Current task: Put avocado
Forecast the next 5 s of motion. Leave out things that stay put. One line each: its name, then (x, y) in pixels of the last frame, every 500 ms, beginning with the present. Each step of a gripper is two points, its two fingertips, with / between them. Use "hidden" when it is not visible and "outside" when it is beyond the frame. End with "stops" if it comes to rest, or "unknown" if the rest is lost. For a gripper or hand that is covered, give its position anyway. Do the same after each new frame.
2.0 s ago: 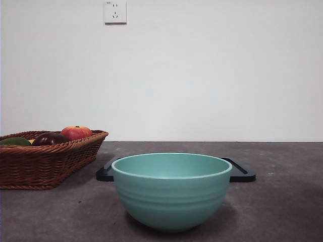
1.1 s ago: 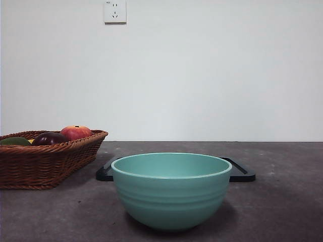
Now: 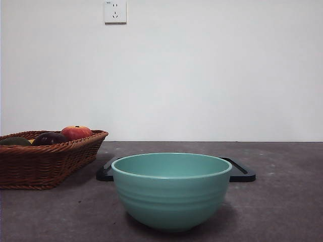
green avocado: (14, 151) (14, 151) (14, 151) (14, 151) (14, 151) (10, 151) (28, 92) (85, 61) (165, 128) (165, 178) (171, 182)
left gripper: outside outside outside (0, 101)/(26, 93) (0, 164)/(46, 158) (0, 165)/(29, 161) (14, 103)/(52, 101) (69, 74)/(113, 72) (146, 140)/(195, 143) (142, 193)/(191, 195) (140, 190)/(202, 189)

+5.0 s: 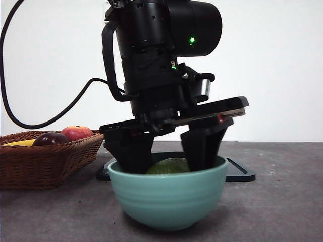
green avocado: (171, 182) (173, 183) (173, 183) (173, 183) (173, 183) (173, 183) (173, 183) (172, 183) (179, 155) (172, 148) (169, 150)
teal bowl: (168, 191) (171, 192) (171, 192) (171, 192) (171, 192) (171, 192) (171, 192) (171, 192) (178, 161) (170, 153) (167, 155)
left gripper: (140, 194)/(201, 193) (153, 120)/(227, 98) outside outside outside outside outside outside outside outside outside
right gripper: outside outside outside outside (307, 5)/(322, 23) (204, 93)/(258, 113) (202, 166)/(249, 165) (208, 181)/(215, 178) (211, 149)/(217, 147) (195, 144)/(199, 144) (198, 113)/(229, 115)

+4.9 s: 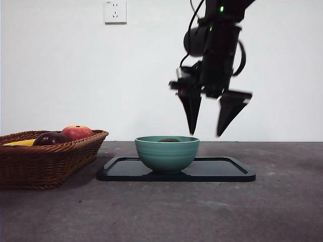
right gripper: (192, 135)/(219, 136) (225, 28)/(272, 35) (283, 18)/(322, 28) outside outside outside outside outside outside outside outside

